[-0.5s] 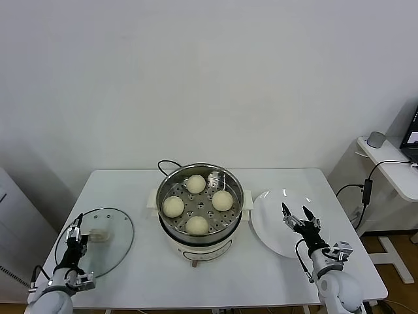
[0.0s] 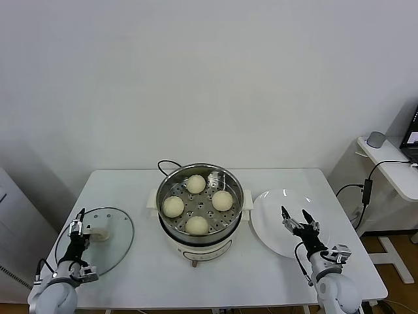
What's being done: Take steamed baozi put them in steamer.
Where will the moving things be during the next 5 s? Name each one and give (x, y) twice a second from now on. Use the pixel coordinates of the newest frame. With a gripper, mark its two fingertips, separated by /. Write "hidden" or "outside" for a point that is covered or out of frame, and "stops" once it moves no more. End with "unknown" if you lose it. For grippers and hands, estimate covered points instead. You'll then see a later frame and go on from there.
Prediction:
glass lid with cream handle: (95, 243) (93, 242) (91, 242) (80, 231) (82, 215) (128, 196) (155, 194) (183, 192) (199, 193) (200, 197) (200, 200)
robot's left gripper: (83, 211)/(89, 227) (84, 218)/(87, 228) (84, 222)/(84, 224) (70, 214)/(71, 215) (63, 196)/(64, 197) (101, 177)/(102, 179) (161, 159)/(162, 160) (187, 160)/(187, 161) (189, 166)/(189, 168) (189, 172)/(190, 173) (191, 174)/(191, 176)

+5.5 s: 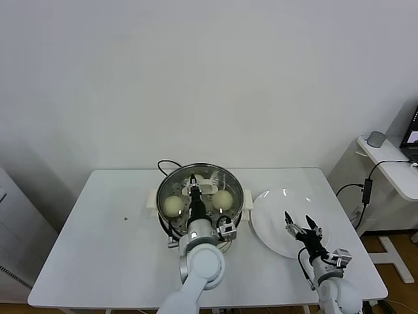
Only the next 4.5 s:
robot's left gripper: (191, 175)/(191, 176) (191, 176)/(191, 178) (191, 175)/(193, 184) (184, 172)/(192, 191) (161, 168)/(175, 187) (122, 175)/(147, 189) (104, 185)/(134, 192) (109, 220)/(137, 225) (110, 230)/(138, 234) (111, 231)/(139, 235)
robot's right gripper: (308, 217)/(288, 213) (308, 217)/(288, 213) (308, 218)/(288, 214) (308, 219)/(288, 214) (305, 217)/(285, 213) (300, 214)/(279, 211) (295, 219)/(274, 218) (299, 224)/(276, 223) stops

